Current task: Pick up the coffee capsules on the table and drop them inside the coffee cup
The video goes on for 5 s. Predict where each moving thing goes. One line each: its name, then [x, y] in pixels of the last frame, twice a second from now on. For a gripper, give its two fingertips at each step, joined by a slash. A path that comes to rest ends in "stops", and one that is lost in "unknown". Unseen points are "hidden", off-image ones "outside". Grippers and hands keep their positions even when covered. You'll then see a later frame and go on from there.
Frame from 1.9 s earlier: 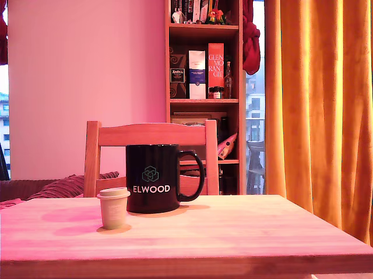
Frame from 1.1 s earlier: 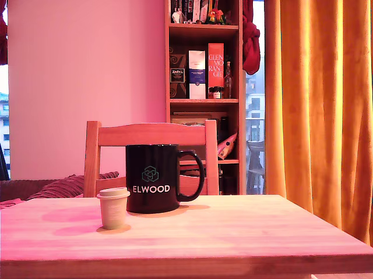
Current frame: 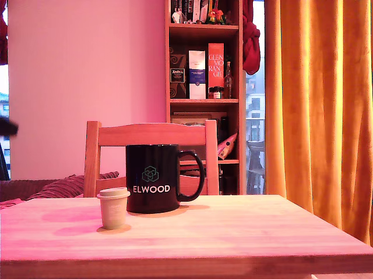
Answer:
beige coffee capsule: [114, 208] [114, 208] [114, 208] [113, 208] [111, 209] [111, 209] [111, 209] [111, 209] [111, 209] [111, 209] [114, 194]
gripper: [11, 133]/[12, 132] [7, 165]/[7, 165] [5, 168]/[5, 168] outside/[13, 157] outside/[20, 141] [21, 151]/[41, 152] [47, 187]/[64, 194] [71, 221]/[86, 232] [101, 221]/[115, 231] [118, 217]/[133, 225] [125, 218]/[138, 226]

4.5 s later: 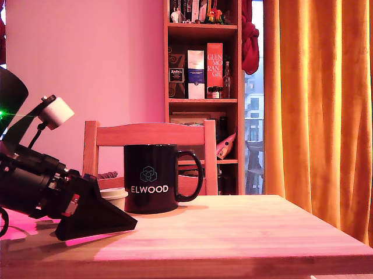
beige coffee capsule: [111, 209] [114, 192] [117, 176] [120, 153] [119, 107] [128, 95] [148, 102] [147, 128] [146, 132] hidden hidden
gripper: [118, 217]/[133, 225] [125, 218]/[138, 226] [128, 220]/[135, 223] [138, 167]/[144, 167] [136, 118]/[142, 116] [143, 98]/[150, 96] [159, 111]/[167, 109] [156, 140]/[164, 139] [155, 143]/[163, 142] [150, 146]/[167, 144] [151, 145]/[170, 143]

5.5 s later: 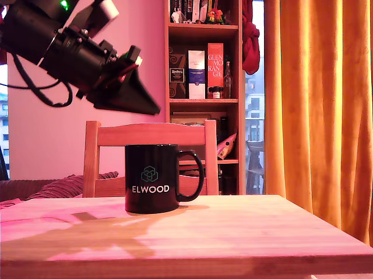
dark brown coffee capsule: hidden hidden [129, 208] [106, 209] stops
gripper: [157, 113]/[159, 112] [146, 120]/[146, 120] [102, 134]/[102, 134] [95, 124]/[95, 124] [101, 151]/[102, 151] [92, 173]/[92, 173] [90, 164]/[90, 164] [84, 168]/[92, 167] [80, 168]/[106, 169] [72, 165]/[95, 166] [85, 192]/[107, 196]

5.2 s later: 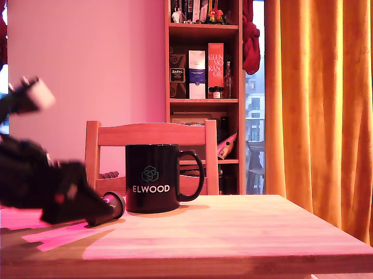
dark brown coffee capsule: [106, 209] [106, 209] [108, 208] [109, 208] [105, 162] [110, 109] [125, 103] [145, 121] [153, 128] [153, 131] hidden
gripper: [88, 204]/[111, 209] [104, 213]/[126, 218] [109, 215]/[127, 219] [113, 216]/[123, 219] [108, 174]/[117, 176] [107, 120]/[116, 120] [131, 72]/[140, 70] [154, 114]/[163, 114] [156, 137]/[165, 137] [156, 137]/[165, 137] [149, 139]/[170, 140]

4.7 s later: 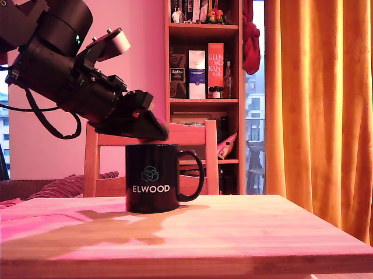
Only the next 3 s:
gripper: [154, 137]/[166, 137] [150, 139]/[170, 140] [149, 82]/[155, 80] [126, 83]/[127, 83] [83, 102]/[83, 102] [2, 98]/[2, 98] unknown

